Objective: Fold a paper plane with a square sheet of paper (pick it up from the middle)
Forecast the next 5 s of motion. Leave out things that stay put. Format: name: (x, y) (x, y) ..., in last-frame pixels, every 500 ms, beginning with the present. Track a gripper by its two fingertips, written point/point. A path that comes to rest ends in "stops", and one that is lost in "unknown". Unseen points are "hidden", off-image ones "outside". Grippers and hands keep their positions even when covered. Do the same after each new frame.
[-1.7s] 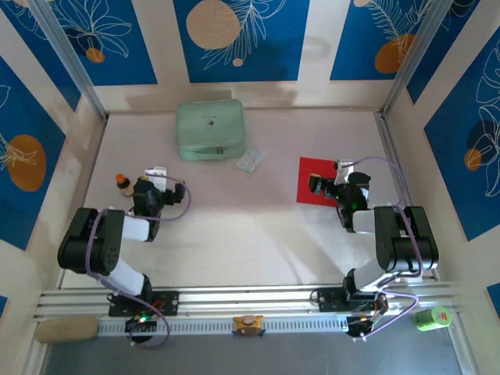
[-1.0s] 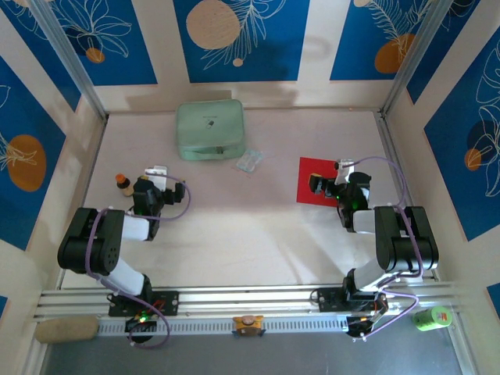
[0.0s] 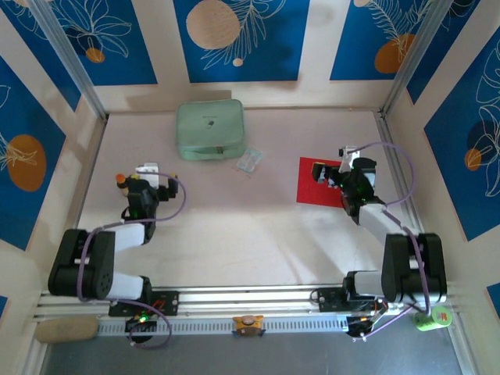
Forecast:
red square paper sheet: (326, 183) (326, 183) (326, 183) (326, 183) (326, 183) (325, 183) (311, 191) (285, 211) (272, 213) (259, 216) (248, 222)
robot's left gripper: (141, 176)/(169, 176) (129, 167)/(157, 160) (146, 165)/(172, 158) (162, 171)/(184, 164) (172, 175)/(192, 167) (178, 185)/(196, 175) (183, 192)/(201, 183) (184, 194)/(202, 187) (185, 200)/(203, 192) (189, 205)/(208, 197) (201, 212)/(218, 207)
robot's right gripper: (318, 165)/(344, 165) (315, 177)/(340, 183) (309, 185)/(330, 200) (315, 177)/(336, 192) (313, 181)/(332, 196) (310, 175)/(328, 188) (299, 182)/(316, 194) (273, 206)/(292, 217) (282, 199)/(301, 211) (260, 202)/(277, 215) (246, 206)/(262, 221)

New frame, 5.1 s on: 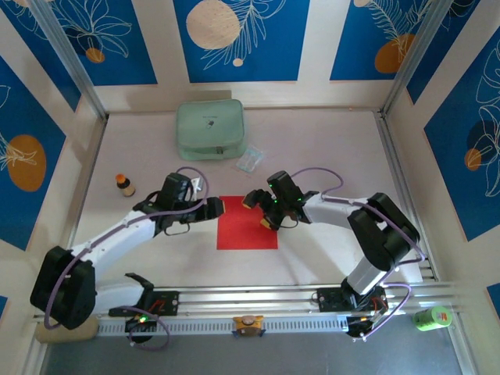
red square paper sheet: (247, 223) (247, 223) (247, 223) (247, 223) (247, 223) (247, 223) (246, 222) (255, 219) (260, 216) (259, 213) (254, 216)
robot's left gripper: (205, 213)/(222, 209) (229, 216)/(250, 217) (230, 219)/(254, 221) (233, 221)/(258, 221) (233, 223)/(258, 223) (234, 223)/(258, 223) (235, 222)/(255, 223) (243, 220)/(257, 221) (252, 211)/(262, 209) (251, 213)/(257, 209) (247, 219)/(252, 214)
robot's right gripper: (247, 205)/(262, 220) (279, 195)/(298, 211) (290, 201)/(310, 217) (287, 203)/(308, 219) (287, 203)/(308, 219) (289, 200)/(309, 217) (291, 198)/(311, 213) (296, 196)/(312, 212) (291, 197)/(306, 212) (284, 198)/(298, 211) (277, 199)/(291, 211)

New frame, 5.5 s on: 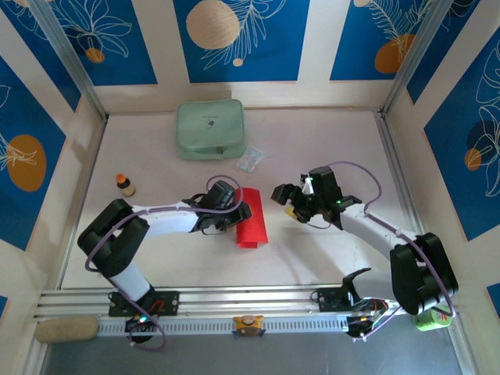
robot's left gripper: (235, 221)/(248, 215) (230, 221)/(242, 218) (227, 221)/(238, 219) (227, 221)/(237, 219) (227, 222)/(238, 219) (229, 222)/(242, 219) (236, 226)/(247, 223) stops
robot's right gripper: (272, 198)/(286, 210) (268, 201)/(282, 212) (259, 209)/(271, 217) (255, 213)/(262, 218) (250, 219)/(252, 220) (256, 226)/(257, 226) (257, 227)/(259, 227) (255, 224)/(259, 226) (275, 206)/(280, 209) (278, 212)/(284, 215) (278, 213)/(283, 216)

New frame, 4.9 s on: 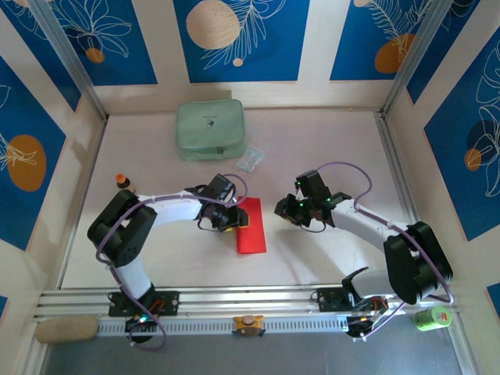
robot's left gripper: (236, 229)/(246, 226) (236, 229)/(246, 227) (235, 229)/(246, 227) (235, 230)/(245, 228) (235, 230)/(245, 228) (235, 230)/(245, 228) (235, 230)/(245, 228) (235, 230)/(245, 228) (235, 230)/(245, 228) (236, 227)/(248, 225) (245, 211)/(246, 211)
robot's right gripper: (278, 212)/(284, 216) (277, 213)/(283, 217) (277, 215)/(283, 218) (276, 215)/(282, 218) (276, 216)/(282, 219) (275, 215)/(281, 219) (274, 215)/(280, 219) (264, 220)/(265, 220) (255, 225)/(256, 225) (257, 224)/(257, 224) (262, 221)/(262, 221)

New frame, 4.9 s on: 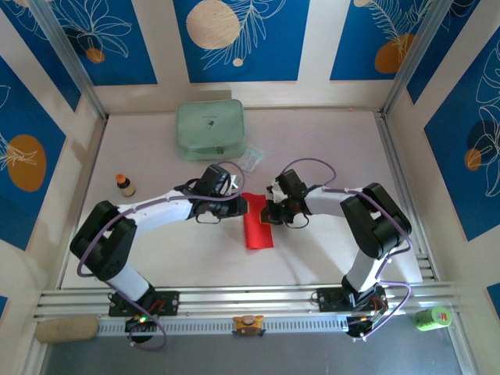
robot's left gripper: (243, 211)/(247, 210) (251, 217)/(251, 217) (250, 219)/(251, 219) (246, 221)/(246, 221) (244, 214)/(244, 214) (245, 206)/(246, 205) (243, 207)/(243, 206) (243, 204)/(244, 204) (242, 201)/(242, 201) (239, 196)/(240, 196) (234, 190)/(235, 189)

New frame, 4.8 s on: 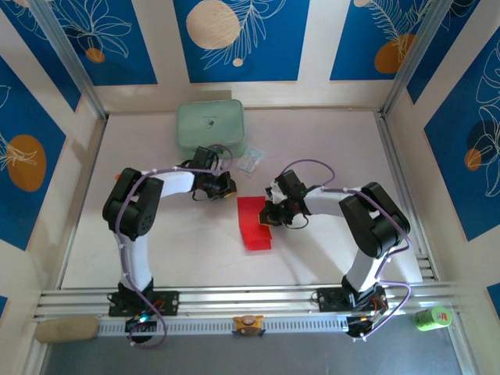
robot's left gripper: (235, 192)/(236, 191) (243, 211)/(244, 211) (243, 228)/(244, 228) (242, 225)/(243, 224) (247, 231)/(248, 230) (242, 233)/(243, 233) (248, 235)/(249, 234) (243, 241)/(245, 240) (247, 240)/(248, 239) (243, 247)/(245, 246) (244, 246)/(246, 246)

